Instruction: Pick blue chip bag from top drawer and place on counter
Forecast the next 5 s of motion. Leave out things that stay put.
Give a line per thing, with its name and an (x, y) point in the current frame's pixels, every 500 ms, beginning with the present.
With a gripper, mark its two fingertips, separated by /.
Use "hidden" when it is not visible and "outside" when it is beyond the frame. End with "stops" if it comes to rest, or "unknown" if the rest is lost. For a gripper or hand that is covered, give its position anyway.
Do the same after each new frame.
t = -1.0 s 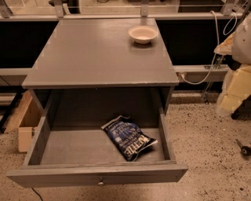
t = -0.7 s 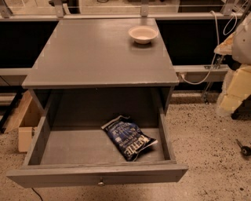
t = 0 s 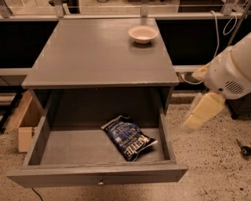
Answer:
blue chip bag: (128, 137) (128, 137) (128, 137) (128, 137) (128, 137) (128, 137) (128, 137) (128, 137) (125, 140) (122, 141) (124, 138)
robot gripper with yellow fingers: (184, 129)/(193, 75) (158, 136)/(175, 89) (144, 139)/(166, 95) (133, 147)/(153, 106) (125, 148)/(146, 112) (120, 147)/(141, 115) (116, 147)/(137, 119) (116, 148)/(136, 121) (114, 148)/(132, 125) (118, 143)/(126, 133) (122, 136)/(127, 131)

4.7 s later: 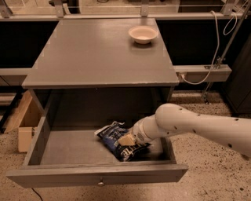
blue chip bag: (122, 141) (126, 136) (140, 123) (155, 111) (162, 107) (162, 93) (160, 68) (151, 54) (144, 52) (138, 54) (137, 54)
robot gripper with yellow fingers: (118, 142)/(125, 135) (123, 134)/(129, 129) (139, 121)/(145, 116) (156, 109)/(162, 105) (163, 106)/(169, 101) (163, 92)/(168, 87) (161, 65)/(166, 60) (150, 52)/(155, 47) (141, 49)/(146, 45) (133, 53)/(140, 44) (124, 60)/(140, 38)

